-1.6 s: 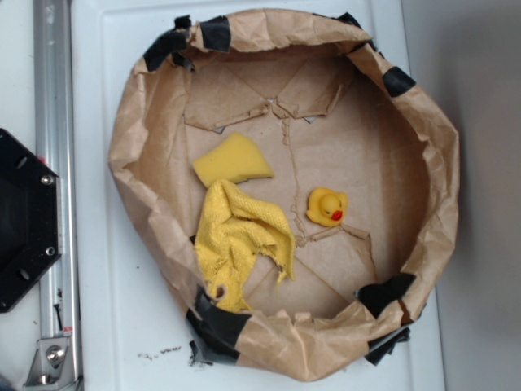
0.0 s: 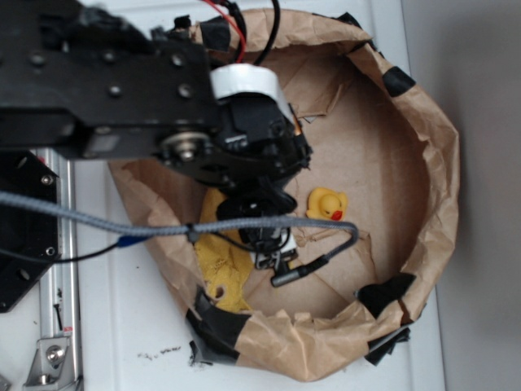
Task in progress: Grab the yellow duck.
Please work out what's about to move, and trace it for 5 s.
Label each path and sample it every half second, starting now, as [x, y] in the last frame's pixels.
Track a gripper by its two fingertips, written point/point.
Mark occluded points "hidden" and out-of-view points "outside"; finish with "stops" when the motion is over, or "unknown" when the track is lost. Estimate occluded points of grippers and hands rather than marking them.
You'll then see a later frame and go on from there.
yellow rubber duck: [327, 207] hidden hidden [332, 211] [316, 215] [300, 215] [307, 199] [317, 192] [316, 193] [315, 194] [309, 196]
yellow sponge: hidden [233, 161] [233, 161] [233, 161] [233, 161] [233, 161] [225, 162] [215, 162] stops
robot's right gripper: [252, 139]/[282, 212] [288, 124]/[323, 189] [303, 139]/[336, 199] [338, 168]/[368, 230] [344, 206]/[370, 273] [319, 196]/[343, 266] [292, 185]/[313, 253] [271, 169]/[289, 235] [275, 166]/[289, 215] [319, 162]/[329, 235] [317, 186]/[323, 246]

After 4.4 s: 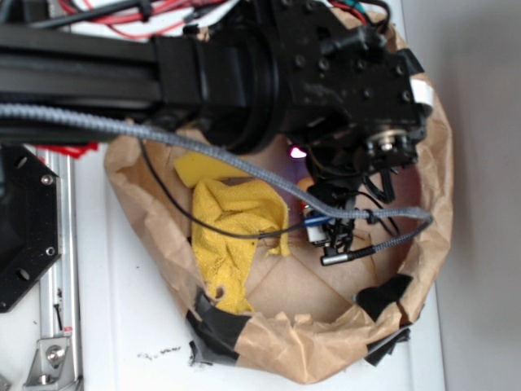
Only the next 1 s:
yellow rubber duck: [316, 195] [311, 194] [319, 179]
robot's right gripper: [309, 161]/[321, 233] [321, 181]/[326, 247] [324, 161]/[329, 211]

